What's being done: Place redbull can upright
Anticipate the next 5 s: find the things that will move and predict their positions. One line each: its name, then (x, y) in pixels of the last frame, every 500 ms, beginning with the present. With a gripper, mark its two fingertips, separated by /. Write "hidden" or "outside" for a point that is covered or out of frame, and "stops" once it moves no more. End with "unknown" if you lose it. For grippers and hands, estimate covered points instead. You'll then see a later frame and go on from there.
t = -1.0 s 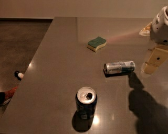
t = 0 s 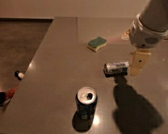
silver and blue Red Bull can: (119, 68) (119, 68) (119, 68) (119, 68) (119, 68) (119, 65) (118, 61) (112, 51) (111, 46) (112, 47) (114, 48)
robot gripper with tan fingers: (132, 77)/(123, 38) (121, 84)/(109, 49) (116, 85)/(104, 53) (114, 83)/(104, 55) (116, 79)/(108, 57) (114, 72)/(110, 57) (112, 65)/(110, 54) (107, 52)/(106, 43) (106, 46)/(107, 38) (108, 46)/(110, 39) (111, 48)/(113, 40)

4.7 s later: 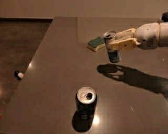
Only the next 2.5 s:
silver and blue Red Bull can: (112, 47) (115, 48) (117, 50) (120, 53) stops
robot gripper with tan fingers: (109, 47)/(111, 39) (112, 48)/(114, 41) (115, 50)/(117, 42) (118, 52)/(121, 45) (119, 51)/(122, 45) (119, 51)/(122, 44)

